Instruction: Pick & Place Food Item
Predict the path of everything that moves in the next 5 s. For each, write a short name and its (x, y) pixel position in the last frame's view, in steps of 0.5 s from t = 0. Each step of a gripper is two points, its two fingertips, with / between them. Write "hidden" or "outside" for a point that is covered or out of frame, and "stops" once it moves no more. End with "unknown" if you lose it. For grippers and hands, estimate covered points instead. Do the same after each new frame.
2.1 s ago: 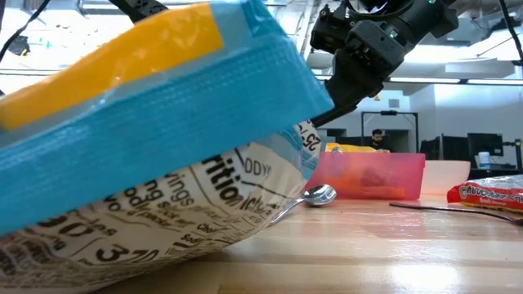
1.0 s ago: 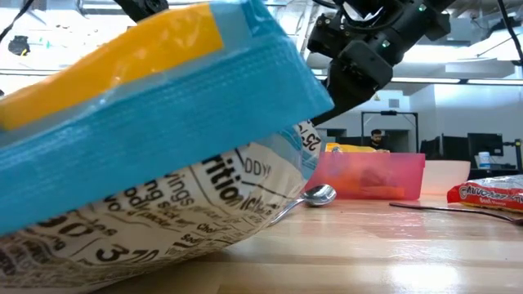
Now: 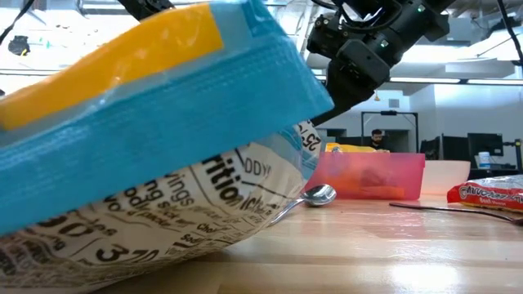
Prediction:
robot's left gripper: (184, 103)/(203, 91) (186, 100)/(206, 89) (200, 92)/(219, 79) (204, 89)/(222, 77) (209, 82)/(226, 76) (206, 67)/(218, 68) (181, 82)/(192, 85) (181, 104)/(190, 107) (178, 116)/(186, 120) (177, 127)/(185, 131) (177, 133)/(183, 137)
robot's right gripper: (304, 125)/(303, 128) (304, 124)/(303, 127) (302, 123)/(302, 126) (302, 123)/(302, 126) (302, 123)/(302, 126) (302, 122)/(301, 126) (301, 122)/(301, 126) (299, 119)/(299, 123) (295, 115)/(296, 120) stops

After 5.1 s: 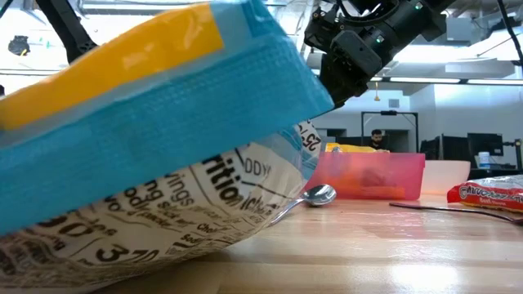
robot's left gripper: (177, 134)/(183, 138) (183, 135)/(189, 139) (181, 140)/(186, 145) (178, 140)/(186, 146) (179, 142)/(186, 148) (180, 143)/(187, 148) (182, 129)/(192, 134) (186, 97)/(197, 97) (205, 63)/(207, 54) (210, 43)/(210, 42) (213, 33)/(212, 32)

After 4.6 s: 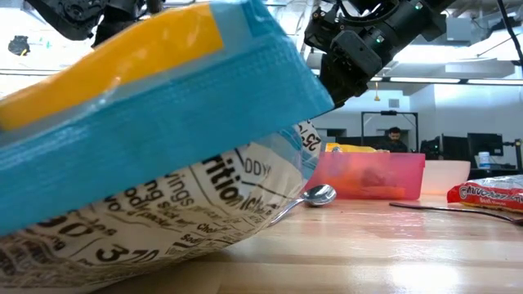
robot's left gripper: (211, 40)/(211, 40) (213, 29)/(213, 28) (213, 21)/(213, 20) (215, 0)/(215, 0) outside (210, 2)/(210, 2) (203, 17)/(203, 16) (197, 46)/(197, 46) (188, 41)/(188, 41) stops
robot's right gripper: (295, 116)/(296, 120) (295, 116)/(296, 120) (295, 116)/(296, 120) (295, 116)/(296, 120) (280, 96)/(283, 104) (288, 102)/(291, 114) (339, 128)/(339, 145) (355, 128)/(364, 146) (346, 135)/(359, 160) (340, 149)/(355, 176) (317, 174)/(333, 200)

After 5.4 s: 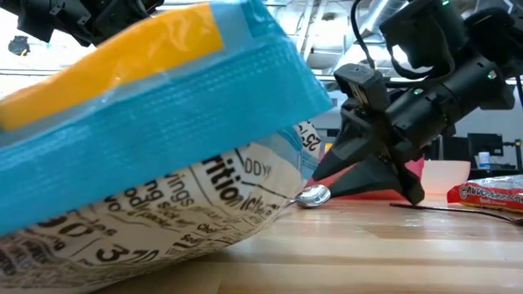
metal spoon: (281, 207) (280, 207) (285, 208) (296, 210) (303, 211) (303, 214) stops
robot's right gripper: (312, 178)/(323, 194) (319, 187)/(324, 193) (321, 190)/(322, 191) (320, 188)/(321, 188) (317, 191)/(317, 191) (316, 188)/(322, 197) (307, 185)/(314, 194) (304, 185)/(311, 193) (303, 186)/(309, 194) stops

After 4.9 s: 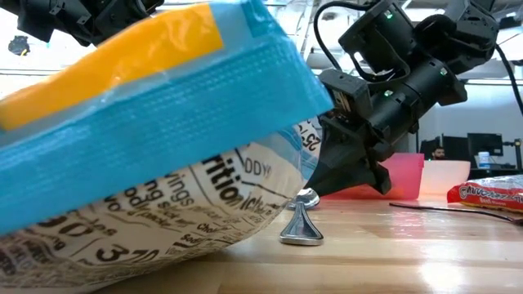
metal spoon: (302, 218) (302, 218) (302, 220) (304, 224) (318, 224) (336, 223) (347, 222) hidden hidden hidden hidden
robot's left gripper: (186, 45)/(186, 44) (186, 45)/(186, 44) (186, 44)/(186, 44) (183, 51)/(182, 51) (183, 51)/(183, 51) (183, 51)/(183, 50) (183, 51)/(183, 50) (183, 50)/(183, 50) (187, 44)/(187, 44) (204, 52)/(204, 52) (221, 73)/(221, 73)
robot's right gripper: (301, 186)/(307, 194) (300, 184)/(306, 192) (288, 201)/(294, 209) (287, 198)/(293, 206) (287, 199)/(289, 202) (287, 199)/(288, 200) (279, 191)/(280, 191) (275, 137)/(275, 137) (280, 84)/(280, 84) (285, 69)/(285, 69) (278, 61)/(278, 61)

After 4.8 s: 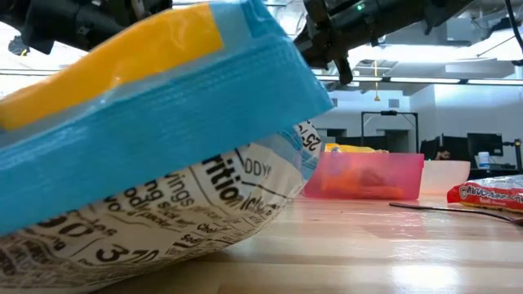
robot's left gripper: (215, 68)/(215, 68) (218, 73)/(218, 73) (221, 52)/(221, 52) (247, 77)/(247, 77) (259, 60)/(259, 61) (269, 46)/(266, 67) (280, 35)/(278, 55) (292, 42)/(290, 61) (293, 49)/(292, 63) (294, 54)/(294, 56) (294, 55)/(294, 56)
robot's right gripper: (279, 61)/(279, 61) (275, 66)/(275, 66) (279, 67)/(279, 67) (284, 82)/(284, 82) (286, 87)/(286, 87) (283, 89)/(283, 89) stops

